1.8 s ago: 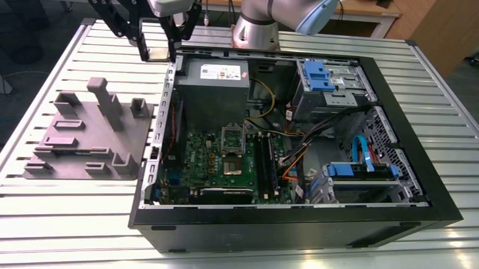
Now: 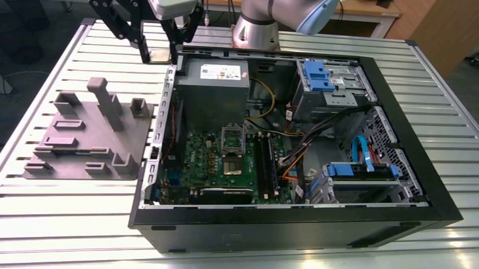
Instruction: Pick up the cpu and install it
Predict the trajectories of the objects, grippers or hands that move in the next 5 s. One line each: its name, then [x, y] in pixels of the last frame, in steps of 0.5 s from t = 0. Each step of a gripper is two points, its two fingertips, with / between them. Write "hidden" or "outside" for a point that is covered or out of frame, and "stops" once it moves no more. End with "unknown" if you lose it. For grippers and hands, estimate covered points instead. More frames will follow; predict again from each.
silver CPU chip: [160, 56] [161, 56] [162, 57] [162, 57] [162, 57] [166, 57] [167, 57] [168, 58] [169, 58] stops
gripper: [175, 64]/[150, 63] [175, 64]/[151, 64] [176, 64]/[152, 64] [177, 64]/[153, 64] [178, 64]/[153, 64] [181, 64]/[156, 64] [182, 65]/[158, 64] [182, 65]/[158, 65] [182, 66]/[158, 66] [183, 67]/[158, 66] [187, 67]/[163, 66]

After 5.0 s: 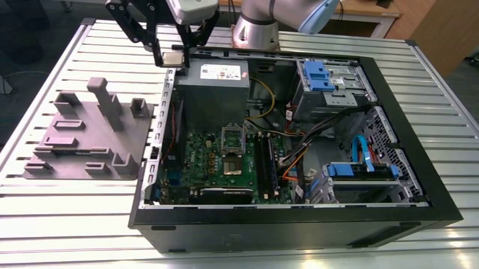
silver CPU chip: [173, 59] [177, 59] [180, 60] [184, 60] [188, 60] [190, 60] [192, 60] [193, 60] stops
gripper: [187, 67]/[163, 66] [191, 67]/[166, 66] [194, 67]/[170, 67] [199, 67]/[175, 67] [203, 67]/[179, 67] [203, 67]/[179, 67] [203, 67]/[180, 67] [207, 67]/[183, 67] stops

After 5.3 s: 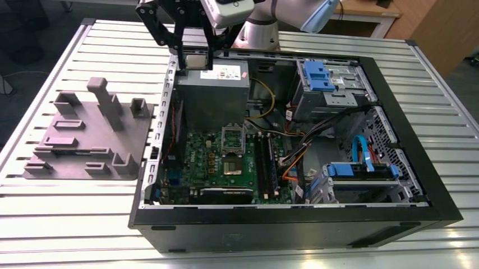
silver CPU chip: [196, 62] [197, 62] [200, 62] [204, 63] [213, 64] [214, 69] [218, 71] [225, 72] [228, 75] [232, 78] [235, 80]
gripper: [210, 69]/[186, 68] [210, 69]/[187, 68] [213, 69]/[190, 69] [218, 69]/[195, 69] [226, 71]/[202, 71] [226, 76]/[202, 76] [232, 78]/[208, 77] [239, 78]/[215, 78] [245, 79]/[221, 79] [247, 83]/[223, 82] [248, 88]/[224, 87]

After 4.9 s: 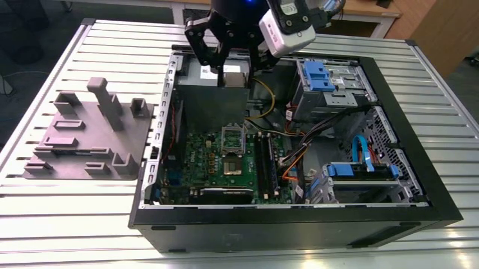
silver CPU chip: [234, 80] [238, 83] [242, 85] [243, 87] [243, 92] [243, 98] [243, 102] [243, 106] [244, 109] [243, 113] [242, 117]
gripper: [247, 87]/[224, 86] [251, 90]/[228, 90] [256, 91]/[232, 91] [256, 92]/[232, 92] [256, 98]/[233, 97] [256, 105]/[233, 104] [256, 109]/[233, 108] [256, 111]/[234, 111] [257, 114]/[234, 114] [256, 118]/[234, 117] [254, 123]/[233, 122]

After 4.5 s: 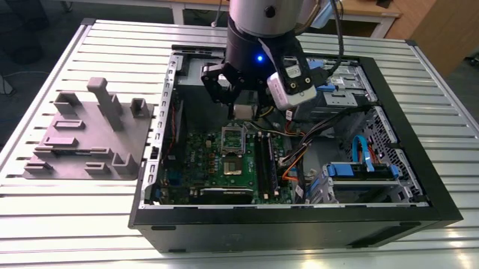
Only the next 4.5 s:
silver CPU chip: [243, 113] [242, 117] [241, 121] [241, 124] [240, 127] [240, 130] [239, 134] [239, 137] [238, 141] [238, 143]
gripper: [256, 118]/[234, 117] [254, 123]/[233, 122] [254, 127]/[233, 126] [253, 130]/[232, 129] [253, 133]/[232, 132] [252, 136]/[232, 135] [251, 137]/[231, 136] [251, 140]/[231, 139] [250, 145]/[231, 144] [250, 150]/[231, 149]

